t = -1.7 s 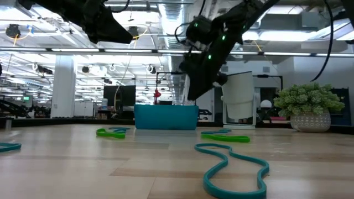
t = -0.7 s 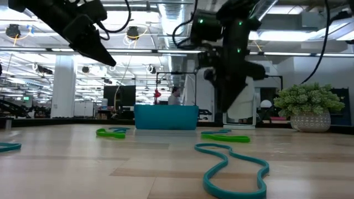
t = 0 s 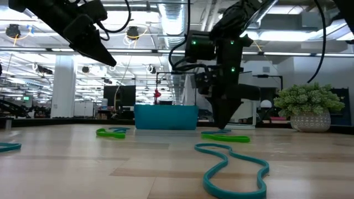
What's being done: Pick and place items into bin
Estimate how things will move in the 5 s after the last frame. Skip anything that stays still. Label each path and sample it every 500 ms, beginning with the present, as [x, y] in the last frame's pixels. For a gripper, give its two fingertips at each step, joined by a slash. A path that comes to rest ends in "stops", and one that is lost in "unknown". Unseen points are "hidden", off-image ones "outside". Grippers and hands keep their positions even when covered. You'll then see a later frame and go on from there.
teal rubber band: [216, 132] [216, 132] [216, 132] [205, 97] [189, 93] [174, 99] [170, 101] hidden hidden hidden hidden
robot's left gripper: [115, 64]/[115, 63] [115, 64]/[115, 63] [115, 64]/[115, 63] [116, 62]/[117, 61] [116, 62]/[116, 62] [116, 63]/[115, 62] [115, 64]/[114, 63] [114, 64]/[115, 63] [111, 71]/[111, 71] [115, 94]/[115, 96] [121, 124]/[120, 127]
robot's right gripper: [220, 129]/[217, 128] [222, 134]/[219, 133] [222, 136]/[222, 136] [201, 93]/[201, 93] [169, 50]/[169, 50] [170, 93]/[170, 93] [177, 101]/[178, 101] [181, 104]/[183, 103] [156, 84]/[159, 86] [152, 62]/[154, 65] [159, 43]/[161, 48]

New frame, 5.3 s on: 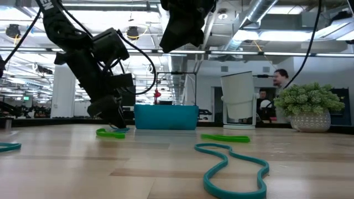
teal rubber band: [119, 130] [118, 130] [118, 130] [118, 130] [121, 120] [143, 75] [162, 83] [168, 101] hidden hidden hidden
robot's left gripper: [121, 127]/[121, 130] [121, 121]/[120, 122] [121, 132]/[120, 135] [118, 132]/[118, 132] [120, 106]/[120, 106] [150, 58]/[150, 58] [165, 67]/[165, 67] [170, 98]/[170, 98] [171, 96]/[173, 97] [159, 60]/[159, 61] [107, 39]/[102, 33]
robot's right gripper: [162, 46]/[164, 51] [163, 48]/[165, 52] [165, 50]/[167, 54] [182, 59]/[183, 63] [218, 73]/[218, 75] [240, 68]/[239, 71] [235, 82]/[234, 85] [225, 95]/[224, 96] [208, 93]/[208, 94] stops

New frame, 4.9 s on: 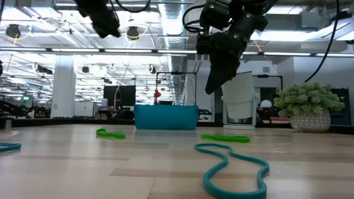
teal rubber band: [8, 147] [8, 147] [8, 147] [8, 147] [8, 147] [7, 146] [95, 87] [152, 76] [171, 93] hidden hidden
robot's left gripper: [118, 35]/[115, 30] [44, 61]/[32, 51] outside outside outside outside [106, 64]/[106, 64] [155, 57]/[155, 57] [177, 72]/[177, 72] [176, 110]/[176, 110] [174, 115]/[174, 115]
robot's right gripper: [207, 91]/[207, 93] [206, 90]/[206, 92] [204, 88]/[205, 91] [204, 88]/[205, 91] [204, 88]/[205, 91] [202, 87]/[203, 90] [202, 86]/[203, 89] [225, 81]/[223, 85] [224, 77]/[222, 81] [221, 80]/[220, 84] [222, 81]/[221, 84]

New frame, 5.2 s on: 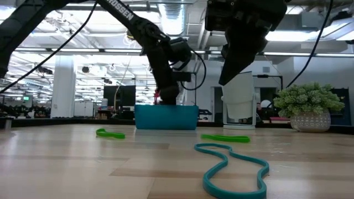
teal rubber band: [233, 170] [233, 170] [233, 170] [233, 170] [233, 170] [233, 170] [233, 170] [229, 157] [208, 93] [192, 84] [186, 102]
robot's left gripper: [174, 111]/[174, 112] [169, 74]/[169, 74] [138, 11]/[137, 9] [128, 28]/[125, 25] [125, 65]/[123, 64] [125, 65]/[123, 64] [119, 61]/[115, 60] [120, 60]/[117, 59] [120, 63]/[116, 62] [116, 66]/[113, 65] [115, 68]/[111, 67]
robot's right gripper: [222, 81]/[221, 84] [224, 81]/[222, 84] [220, 69]/[219, 73] [223, 41]/[220, 53] [218, 110]/[219, 116] [213, 130]/[215, 132] [218, 144]/[220, 144] [224, 157]/[224, 157] [191, 71]/[191, 71] [185, 56]/[185, 56] [188, 105]/[188, 105]

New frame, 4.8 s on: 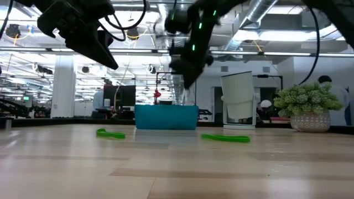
green rubber band: [111, 134] [111, 134] [111, 134] [111, 134] [111, 134] [114, 133] [119, 132] [113, 133] [115, 134] [118, 134] [119, 134]
robot's left gripper: [116, 66]/[112, 65] [114, 68]/[111, 68] [114, 68]/[111, 68] [114, 68]/[110, 68] [109, 89]/[106, 88] [105, 130]/[100, 132] [108, 130]/[103, 132] [120, 132]/[115, 133] [125, 138]/[120, 141] [129, 131]/[125, 133] [128, 129]/[123, 132]
robot's right gripper: [186, 87]/[186, 87] [190, 112]/[190, 112] [182, 104]/[182, 104] [179, 111]/[181, 110] [195, 74]/[198, 74] [197, 47]/[198, 50] [201, 37]/[202, 41] [218, 49]/[219, 52] stops

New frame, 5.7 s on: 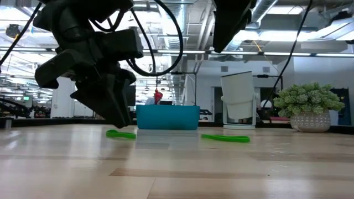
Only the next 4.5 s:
green rubber band: [121, 134] [121, 135] [121, 135] [126, 124] [154, 81] hidden hidden hidden hidden hidden
teal plastic bin: [168, 117] [168, 117] [168, 117] [168, 117] [168, 116] [169, 111] [170, 107] [170, 110] [169, 116] [169, 117]
robot's left gripper: [127, 121]/[122, 123] [120, 130]/[114, 132] [123, 130]/[117, 133] [121, 131]/[121, 131] [159, 77]/[159, 77] [162, 91]/[162, 91] [159, 118]/[159, 118] [162, 110]/[162, 110] [162, 106]/[162, 109] [169, 81]/[169, 83]
robot's right gripper: [217, 48]/[217, 52] [216, 47]/[217, 51] [213, 46]/[214, 50] [213, 46]/[214, 50] [216, 40]/[218, 45] [228, 22]/[230, 28] [225, 26]/[227, 32] [229, 52]/[230, 55] [230, 54]/[231, 57] [234, 98]/[235, 99]

